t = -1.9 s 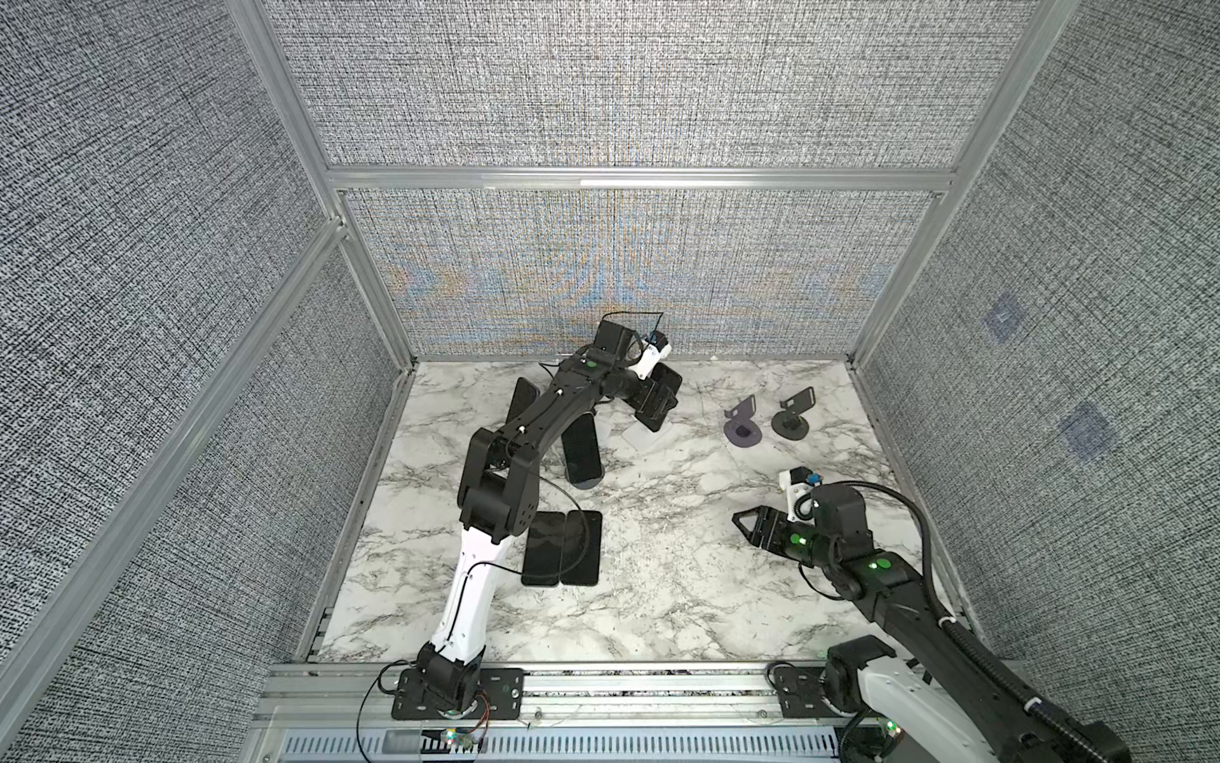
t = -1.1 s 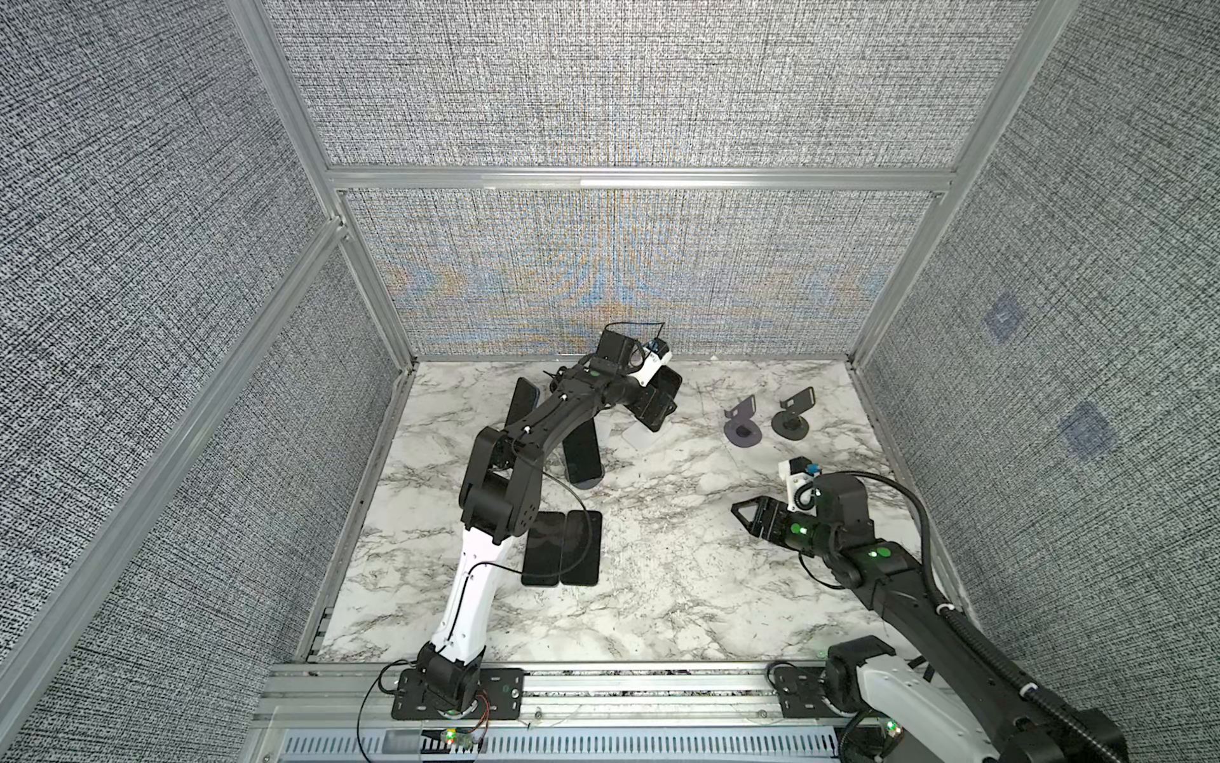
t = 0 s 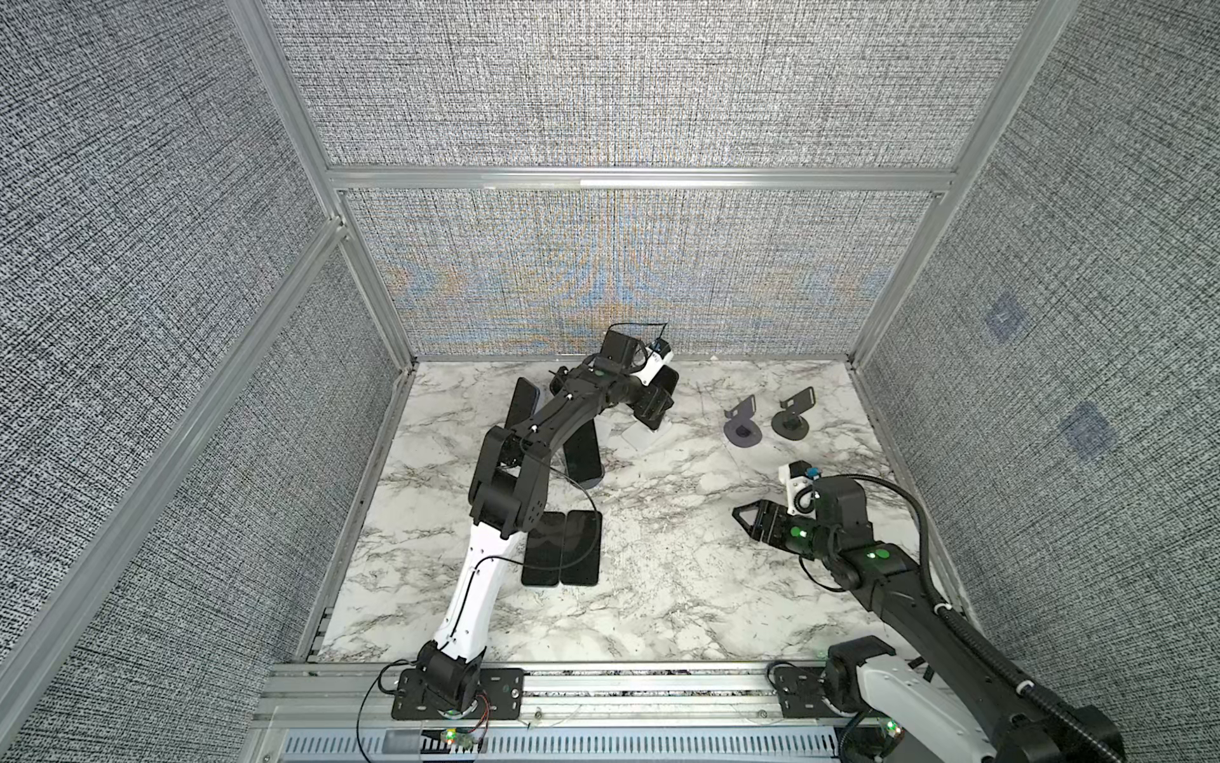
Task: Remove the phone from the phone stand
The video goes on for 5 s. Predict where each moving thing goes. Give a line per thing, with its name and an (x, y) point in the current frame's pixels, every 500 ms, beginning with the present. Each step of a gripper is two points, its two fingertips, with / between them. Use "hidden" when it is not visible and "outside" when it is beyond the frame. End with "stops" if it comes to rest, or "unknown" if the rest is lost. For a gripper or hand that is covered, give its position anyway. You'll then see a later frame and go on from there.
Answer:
black phone: (656, 397) (660, 387) (654, 425) (649, 462) (658, 487) (663, 490) (665, 502) (668, 516) (668, 538) (653, 545) (636, 546)
robot's left gripper: (648, 386)/(671, 402) (653, 374)/(677, 391) (656, 384)/(683, 401) (638, 453)/(670, 461) (644, 488)/(677, 484) (651, 493)/(684, 487) (649, 500)/(682, 493) (648, 510)/(681, 503) (646, 522)/(684, 513) (612, 495)/(654, 490) (535, 523)/(577, 511)
robot's right gripper: (734, 512)/(755, 520) (734, 511)/(755, 519) (735, 501)/(755, 509) (725, 498)/(739, 503) (692, 516)/(697, 517) (670, 513)/(674, 513) (659, 512)/(659, 512) (662, 523)/(662, 523) (667, 554)/(667, 554) (651, 564)/(651, 564) (629, 559)/(629, 559)

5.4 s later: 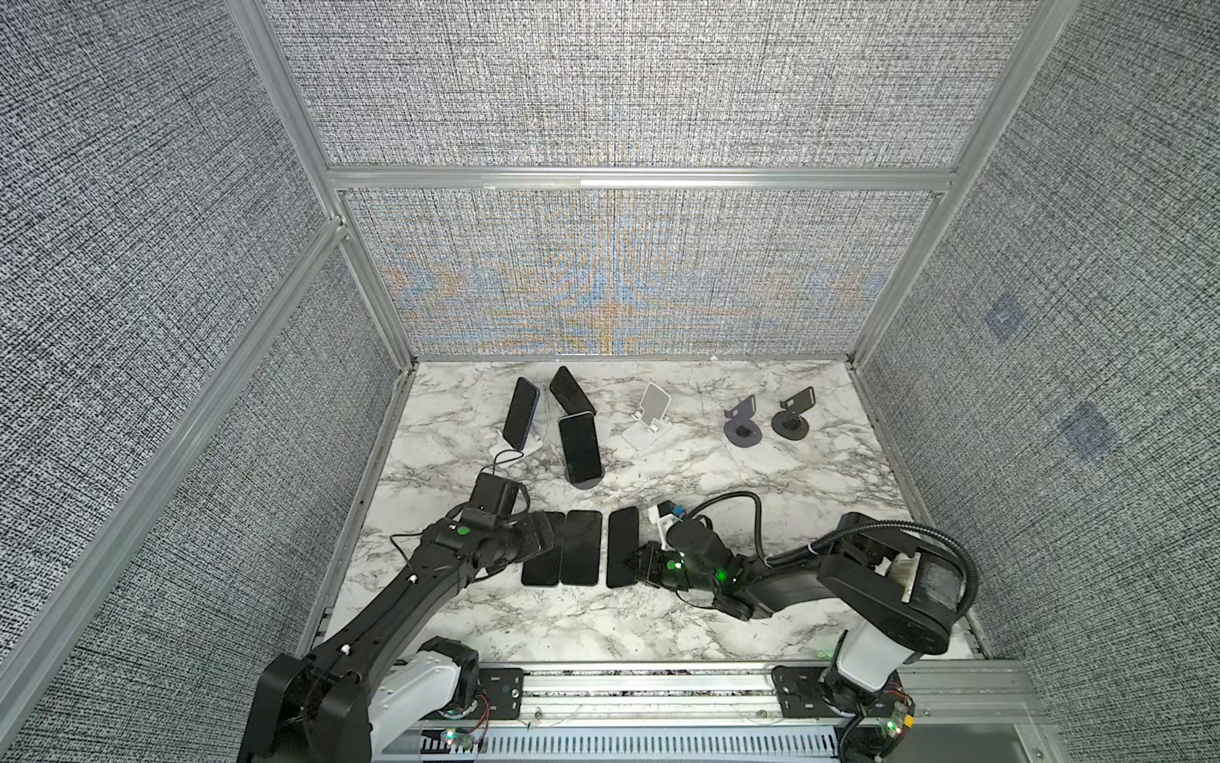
robot's left gripper: (516, 551)/(555, 533) (521, 554)/(558, 534) (525, 552)/(561, 532) (526, 551)/(562, 532) (526, 551)/(563, 533) (525, 553)/(563, 536) (523, 522)/(564, 508) (529, 464)/(569, 455) (543, 434)/(590, 427) (554, 428)/(600, 419) (554, 433)/(599, 424)
robot's right gripper: (620, 560)/(620, 560) (616, 561)/(616, 561) (613, 559)/(614, 559) (608, 555)/(619, 560) (606, 552)/(631, 559) (609, 554)/(639, 560) (623, 547)/(657, 552) (640, 539)/(673, 543) (657, 541)/(690, 547) (669, 542)/(701, 549) (675, 544)/(707, 552)

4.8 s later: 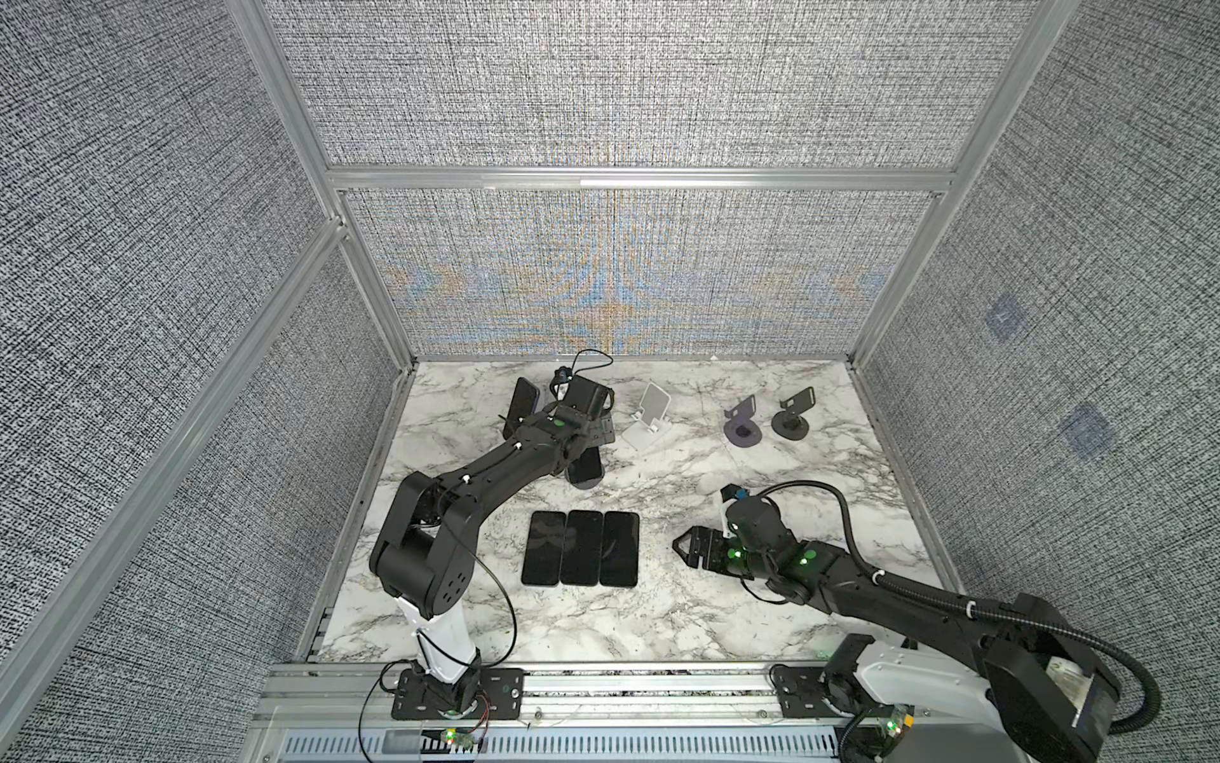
black phone: (581, 448) (581, 448) (580, 448) (581, 447) (597, 464) (618, 488) (634, 502) (639, 507) (655, 514) (668, 532) (669, 549)
robot's left gripper: (554, 431)/(600, 422) (557, 435)/(598, 427) (558, 433)/(591, 426) (559, 432)/(592, 425) (575, 439)/(610, 434) (612, 480)/(644, 473) (626, 488)/(657, 479) (631, 489)/(661, 480) (625, 493)/(666, 479) (587, 466)/(628, 452) (514, 461)/(559, 449)
robot's right gripper: (674, 545)/(706, 553) (676, 544)/(707, 552) (676, 544)/(707, 553) (670, 540)/(701, 545) (652, 514)/(671, 510) (645, 510)/(652, 508) (635, 512)/(638, 512) (635, 515)/(636, 515) (649, 526)/(649, 526) (673, 544)/(673, 544) (661, 564)/(661, 564)

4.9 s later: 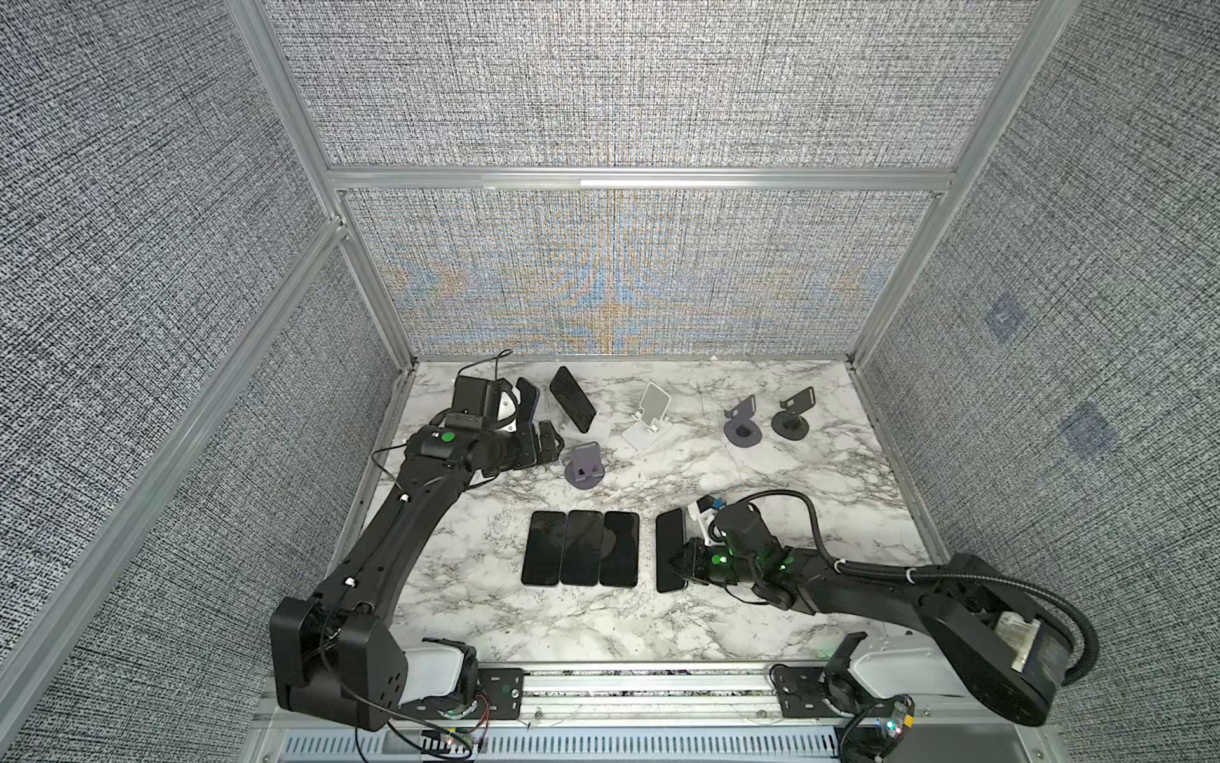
robot's left gripper: (517, 456)/(562, 444) (511, 472)/(555, 460) (512, 473)/(555, 460) (513, 472)/(556, 460) (513, 473)/(556, 460) (513, 475)/(556, 462) (512, 475)/(556, 462) (511, 475)/(555, 462) (506, 473)/(551, 460) (492, 449)/(538, 440) (497, 412)/(539, 425)
robot's right gripper: (663, 562)/(664, 562) (651, 561)/(651, 561) (646, 557)/(646, 557) (642, 550)/(656, 555) (644, 549)/(660, 554) (643, 546)/(667, 552) (646, 546)/(671, 551) (646, 545)/(670, 551) (659, 538)/(684, 545) (674, 525)/(698, 530) (677, 510)/(699, 514)

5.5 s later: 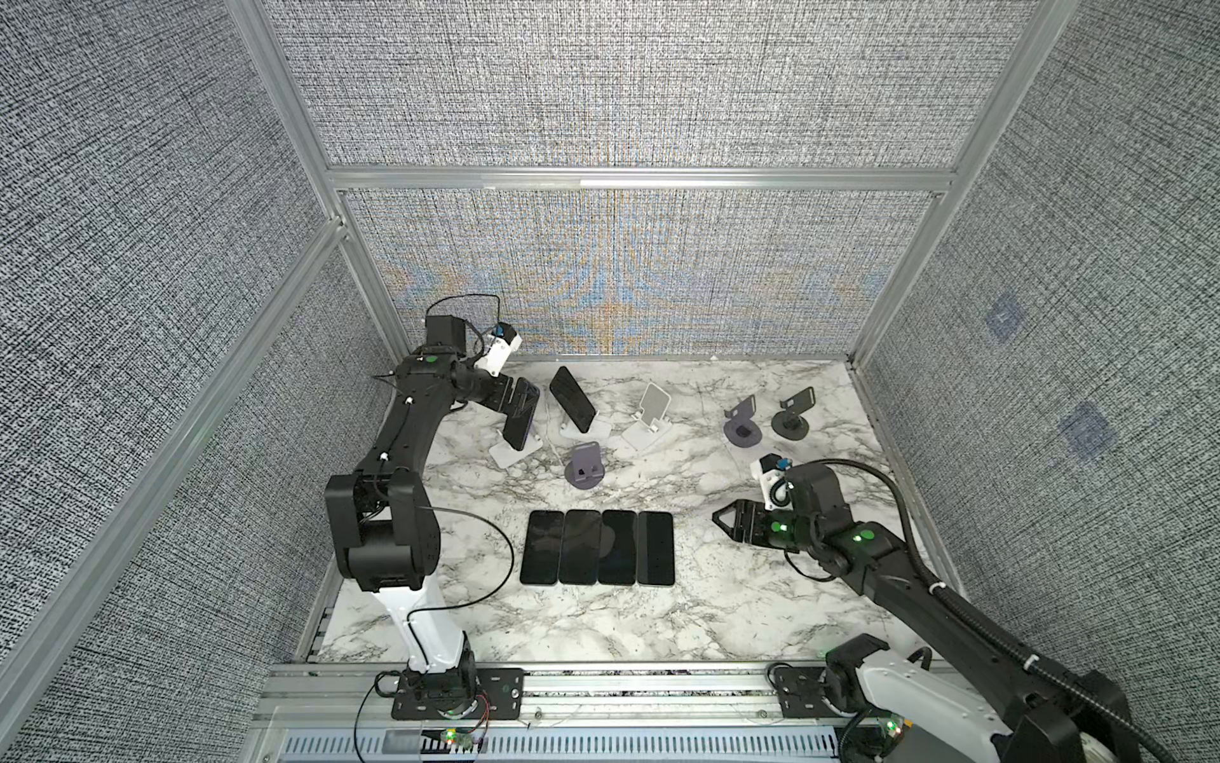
black phone with blue edge: (520, 414) (520, 414) (520, 414) (520, 414) (517, 408) (513, 401) (549, 437) (612, 467) (635, 496) stops
robot's left gripper: (500, 383)/(536, 398) (510, 390)/(540, 407) (518, 390)/(544, 408) (523, 395)/(541, 408) (518, 388)/(538, 401) (508, 381)/(533, 387) (537, 426)/(563, 416) (601, 456)/(626, 445) (627, 488)/(650, 475) stops
robot's right gripper: (713, 517)/(736, 521) (717, 516)/(741, 523) (718, 519)/(742, 526) (719, 520)/(743, 527) (720, 520)/(744, 527) (718, 513)/(742, 519) (714, 500)/(736, 503) (695, 502)/(710, 502) (651, 501)/(665, 499) (635, 503)/(644, 503) (633, 504)/(638, 504)

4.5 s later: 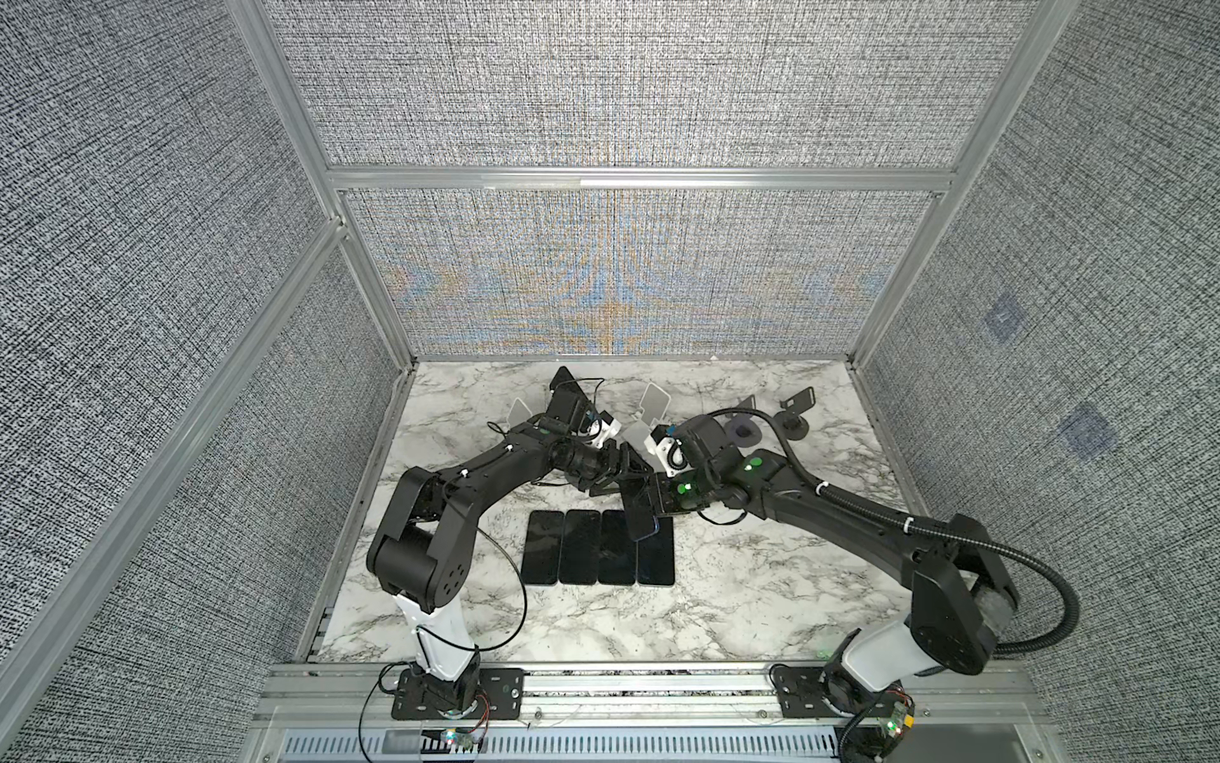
black phone with blue edge: (639, 494) (639, 493) (639, 492) (645, 492) (658, 494) (713, 516) (710, 556) (694, 547) stops
robot's right gripper: (635, 503)/(644, 503) (633, 504)/(638, 504) (633, 502)/(633, 502) (638, 502)/(639, 502) (652, 500)/(653, 500) (707, 527)/(708, 527) (703, 565)/(703, 566) (688, 554)/(688, 554) (684, 552)/(684, 552) (680, 547)/(690, 551) (686, 545)/(702, 549)

